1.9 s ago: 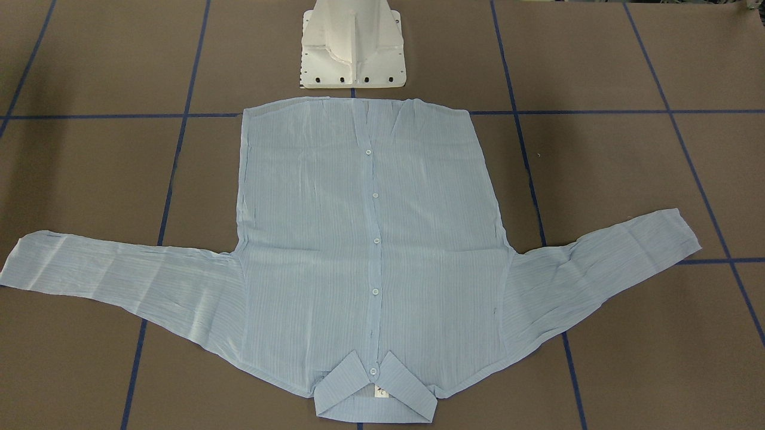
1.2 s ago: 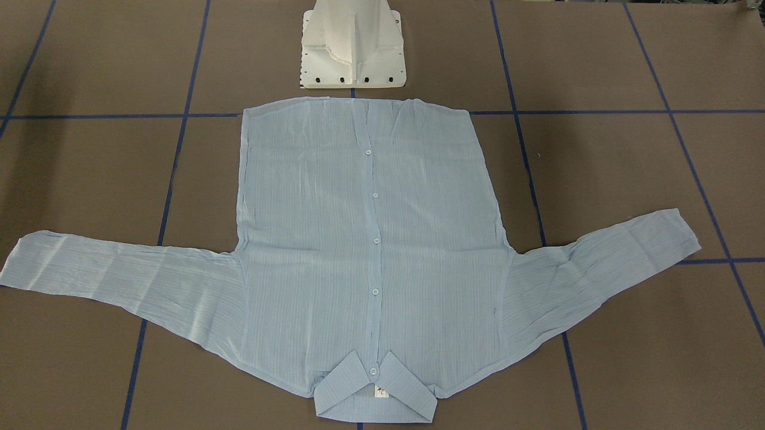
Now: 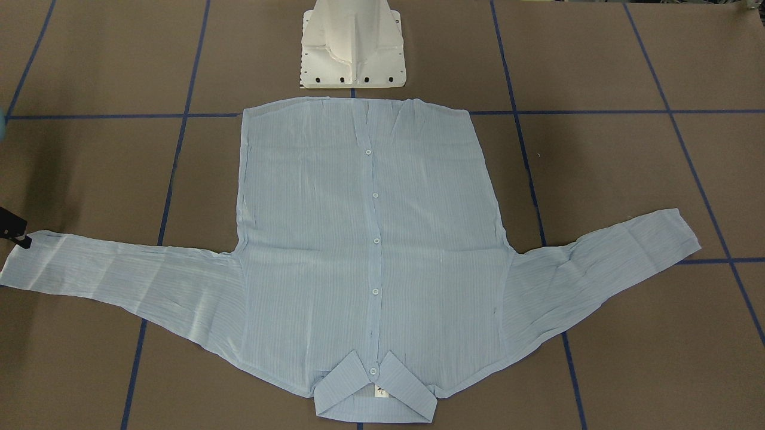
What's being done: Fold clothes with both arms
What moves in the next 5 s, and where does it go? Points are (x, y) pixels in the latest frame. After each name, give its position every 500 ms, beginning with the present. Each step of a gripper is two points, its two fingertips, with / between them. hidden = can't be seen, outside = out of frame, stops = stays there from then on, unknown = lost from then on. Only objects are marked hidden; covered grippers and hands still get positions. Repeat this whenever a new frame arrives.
light blue button-up shirt: (365, 258) (365, 258) (365, 258) (365, 258) (366, 258) (368, 258) (386, 257) (397, 257) stops
robot's right gripper: (29, 245)/outside (39, 246)/outside (38, 246)/(1, 251) (37, 247)/(14, 250) (33, 245)/(32, 246) (69, 239)/(69, 240) (228, 219)/(228, 220) (378, 204)/(378, 204) (432, 234)/(432, 234) (484, 229)/(473, 235) (496, 211)/(456, 229)

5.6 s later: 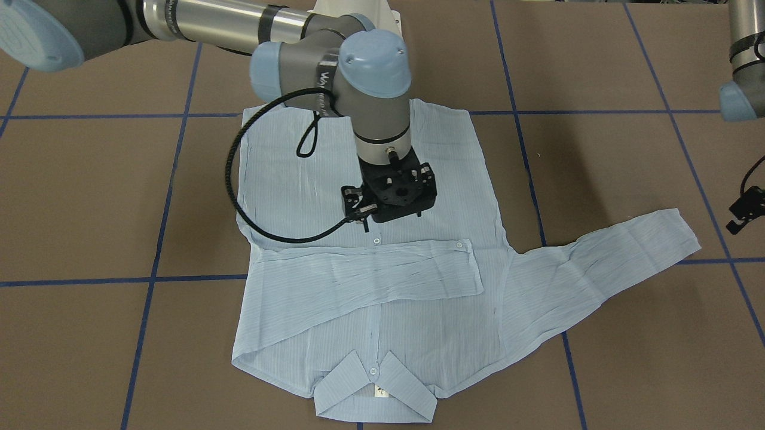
light blue button-up shirt: (399, 257) (399, 257) (399, 257) (398, 257) (396, 257) (394, 257) (391, 257) (384, 256) (377, 256) stops
robot's left gripper: (755, 230)/(717, 233) (723, 235)/(686, 238) (707, 238)/(681, 240) (692, 241)/(685, 241) (677, 239)/(676, 239) (645, 242)/(644, 242) (600, 238)/(600, 239) (508, 223)/(508, 223) (410, 205)/(410, 205) (342, 247)/(341, 247) (306, 246)/(297, 250)
robot's right gripper: (388, 216)/(340, 231) (320, 217)/(271, 232) (314, 217)/(265, 232) (311, 216)/(262, 232) (291, 220)/(241, 235) (211, 228)/(158, 243) (113, 236)/(55, 254) (63, 240)/(2, 258) (56, 242)/outside stops

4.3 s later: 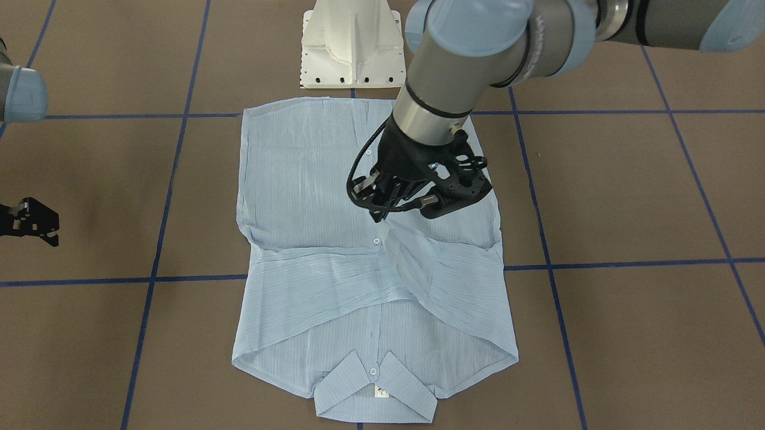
robot's left gripper: (377, 218)/(376, 218) (315, 254)/(315, 254) (306, 236)/(276, 245) (351, 219)/(310, 229) (421, 182)/(379, 184) (456, 165)/(414, 165) (460, 160)/(418, 159) stops
robot's right gripper: (55, 242)/outside (55, 244)/outside (62, 243)/(3, 259) (103, 230)/(50, 243) (186, 194)/(141, 201) (250, 136)/(211, 141) (258, 117)/(221, 121) (253, 116)/(226, 118) (253, 113)/(232, 115) (251, 112)/(238, 113) (246, 113)/(245, 113)

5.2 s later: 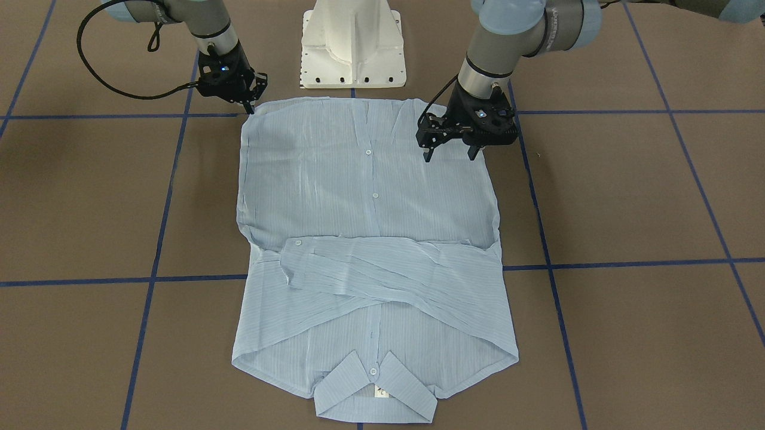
robot's left gripper: (466, 159)/(425, 160) (480, 133)/(444, 136) (482, 112)/(449, 119) (482, 116)/(453, 123) (478, 116)/(453, 122) (472, 118)/(457, 122) (471, 118)/(457, 121) (464, 118)/(456, 120) (457, 111)/(457, 112) (468, 114)/(468, 114) (475, 120)/(475, 120)

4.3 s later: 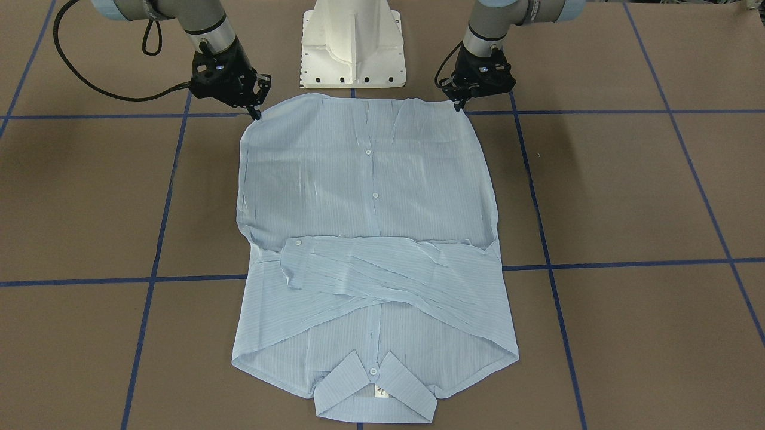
light blue button-up shirt: (373, 256) (373, 261) (374, 266) (374, 271) (375, 285) (375, 294) (375, 302) (374, 310) stops
robot's left gripper: (462, 110)/(462, 110) (473, 119)/(473, 119) (476, 122)/(476, 122) (483, 136)/(483, 136) (502, 167)/(501, 167) (508, 236)/(508, 236) (516, 307)/(515, 307) (516, 325)/(515, 325) (528, 323)/(500, 329) (536, 311)/(490, 321) (536, 296)/(489, 305)
robot's right gripper: (254, 117)/(254, 117) (248, 120)/(248, 120) (240, 125)/(239, 125) (228, 146)/(227, 146) (224, 198)/(223, 198) (221, 266)/(221, 266) (216, 308)/(215, 308) (216, 322)/(216, 322) (229, 317)/(211, 318) (260, 277)/(216, 283) (261, 242)/(220, 250)

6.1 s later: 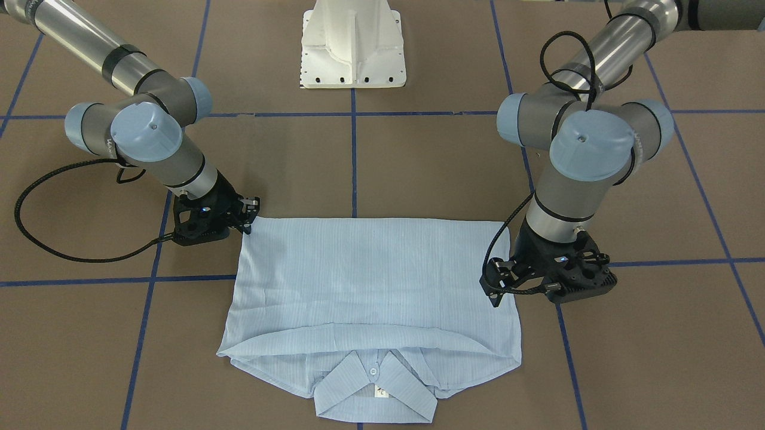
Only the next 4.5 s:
light blue button-up shirt: (374, 312) (339, 276) (304, 240) (275, 205) (263, 176) (256, 156) stops
robot's left gripper: (541, 293)/(494, 302) (542, 288)/(495, 297) (541, 280)/(494, 289) (528, 265)/(482, 273) (512, 251)/(467, 257) (444, 194)/(405, 200) (402, 152)/(368, 161) (396, 156)/(363, 166) (392, 161)/(364, 170) (375, 165)/(372, 166)
robot's right gripper: (248, 230)/(247, 231) (219, 197)/(219, 197) (194, 111)/(194, 111) (198, 44)/(198, 44) (228, 24)/(210, 28) (260, 44)/(222, 53) (261, 58)/(221, 68) (260, 61)/(219, 70) (258, 62)/(217, 72) (255, 66)/(214, 75)

